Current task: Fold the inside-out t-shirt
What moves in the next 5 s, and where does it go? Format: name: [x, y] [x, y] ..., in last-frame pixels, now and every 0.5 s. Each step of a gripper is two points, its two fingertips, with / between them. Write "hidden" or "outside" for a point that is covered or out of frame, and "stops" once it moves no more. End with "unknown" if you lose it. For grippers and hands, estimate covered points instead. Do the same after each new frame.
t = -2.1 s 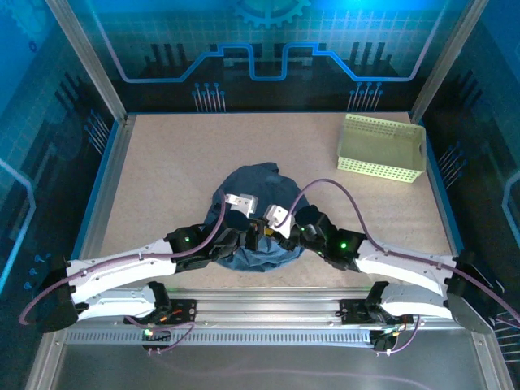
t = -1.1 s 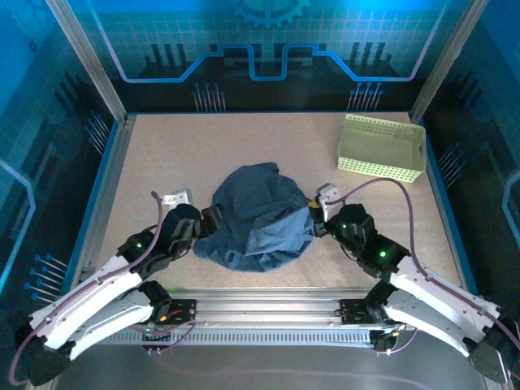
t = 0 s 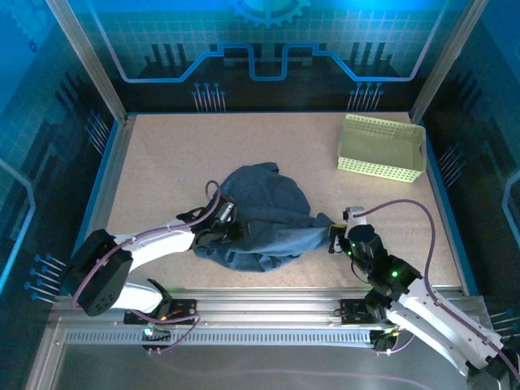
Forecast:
robot's left gripper: [233, 233]/[245, 230] [239, 234]/[246, 232] [232, 217]/[233, 217] [213, 216]/[213, 216] [212, 226]/[212, 226] [212, 226]/[213, 226] [212, 226]/[213, 226] [212, 226]/[212, 226] [212, 226]/[212, 225] [212, 225]/[212, 225] [208, 202]/[208, 202]
robot's right gripper: [333, 226]/[334, 226] [333, 225]/[333, 225] [331, 221]/[332, 221] [322, 226]/[323, 226] [315, 232]/[330, 229] [287, 255]/[300, 245] [296, 252]/[306, 244] [306, 244]/[307, 243] [297, 252]/[307, 244] [307, 247]/[307, 247] [322, 223]/[322, 222]

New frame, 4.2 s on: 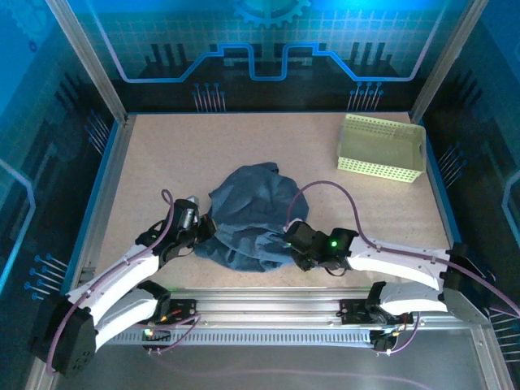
blue t-shirt: [255, 220] [253, 219] [251, 218] [246, 214] [226, 199] [206, 184] [233, 200] [246, 217] [247, 228] [244, 229] [242, 229]
robot's left gripper: [212, 226]/[212, 225] [210, 217]/[211, 217] [202, 198]/[202, 198] [184, 180]/[184, 180] [179, 172]/[179, 172] [131, 118]/[132, 118] [226, 122]/[227, 122] [292, 164]/[292, 164] [237, 190]/[255, 189] [207, 208]/[223, 202] [222, 208]/[222, 208]
robot's right gripper: [299, 255]/[307, 248] [312, 235]/[313, 235] [328, 217]/[329, 216] [335, 204]/[336, 204] [334, 200]/[334, 199] [338, 165]/[338, 165] [329, 157]/[329, 157] [338, 190]/[346, 191] [304, 198]/[323, 195] [249, 215]/[266, 208] [259, 210]/[260, 210]

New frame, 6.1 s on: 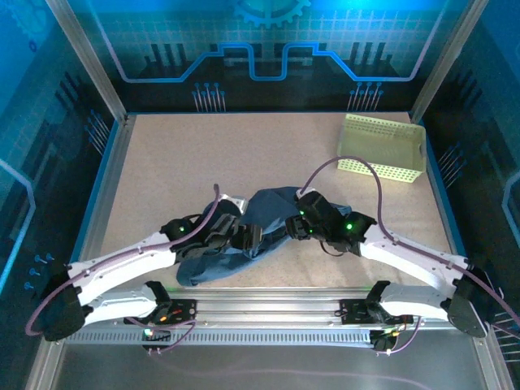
robot's left gripper: [239, 230]/[257, 233] [242, 235]/[252, 237] [238, 237]/[243, 237] [239, 236]/[244, 236] [235, 234]/[242, 234] [229, 234]/[241, 233] [228, 232]/[228, 232] [227, 228]/[240, 228] [251, 233]/[265, 237] [251, 232]/[260, 233] [252, 232]/[252, 232]
robot's right gripper: [291, 222]/[306, 218] [275, 244]/[284, 240] [261, 238]/[270, 234] [262, 243]/[269, 239] [268, 238]/[269, 238] [273, 235]/[274, 235] [281, 233]/[282, 233] [284, 238]/[285, 237] [275, 234]/[275, 234] [279, 237]/[279, 236] [281, 237]/[281, 236]

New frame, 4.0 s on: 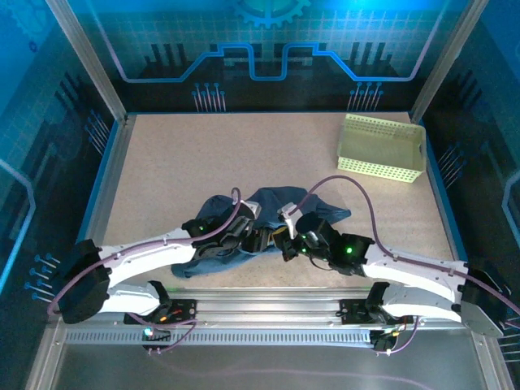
robot's left gripper: [251, 233]/[265, 237] [251, 232]/[260, 233] [252, 232]/[252, 232] [235, 239]/[236, 239] [227, 238]/[228, 238] [212, 235]/[215, 235] [232, 243]/[239, 245] [261, 245]/[274, 255] [262, 240]/[274, 251] [258, 238]/[258, 239] [199, 226]/[199, 226]
robot's right gripper: [275, 234]/[275, 234] [279, 237]/[279, 236] [280, 237]/[281, 236] [276, 233]/[288, 225] [267, 245]/[278, 237] [285, 220]/[285, 220] [297, 216]/[298, 215] [296, 216]/[297, 216] [298, 215]/[298, 215] [303, 215]/[303, 215] [291, 202]/[291, 202]

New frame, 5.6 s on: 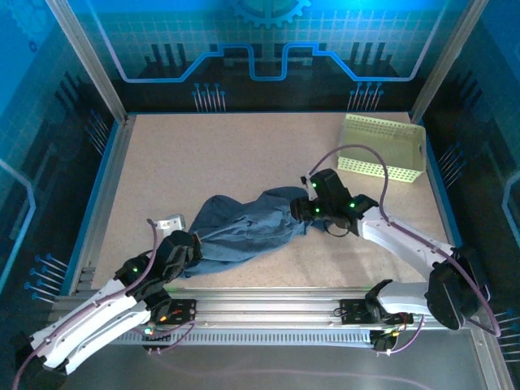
blue t-shirt: [247, 227] [250, 211] [254, 195] [257, 180] [279, 219] [278, 222] [277, 225] [267, 226] [267, 226] [267, 227] [248, 217]
robot's left gripper: [194, 237]/[194, 237] [191, 236]/[191, 236] [191, 235]/[191, 235] [172, 144]/[172, 144] [197, 190]/[197, 189] [192, 194]/[192, 194] [191, 203]/[191, 203] [172, 212]/[172, 211] [175, 206]/[175, 206] [176, 216]/[177, 216] [168, 209]/[168, 209]
robot's right gripper: [293, 207]/[306, 205] [288, 228]/[298, 226] [292, 227]/[293, 227] [317, 128]/[317, 128] [300, 188]/[301, 188] [311, 187]/[311, 187] [300, 185]/[301, 185] [302, 187]/[316, 185] [294, 204]/[309, 201] [259, 191]/[271, 186] [259, 189]/[260, 189]

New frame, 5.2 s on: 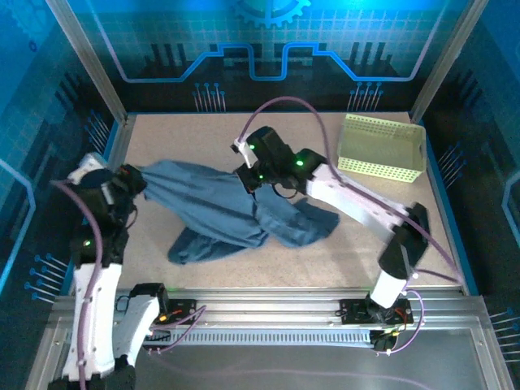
blue t-shirt: [236, 211] [214, 183] [242, 204] [263, 222] stops
robot's left gripper: [131, 168]/[131, 168] [137, 103]/[138, 103] [302, 199]/[303, 200] [250, 204]/[270, 205] [177, 231]/[197, 226] [183, 235]/[200, 232] [188, 234]/[193, 233] [190, 232]/[190, 232] [189, 232]/[189, 231] stops
robot's right gripper: [243, 173]/[244, 173] [285, 143]/[286, 143] [337, 175]/[338, 175] [334, 180]/[348, 182] [312, 215]/[327, 214] [310, 232]/[325, 231] [319, 242]/[333, 242] [319, 263]/[328, 263] [321, 263]/[323, 263] [319, 259]/[328, 257] [318, 265]/[325, 264]

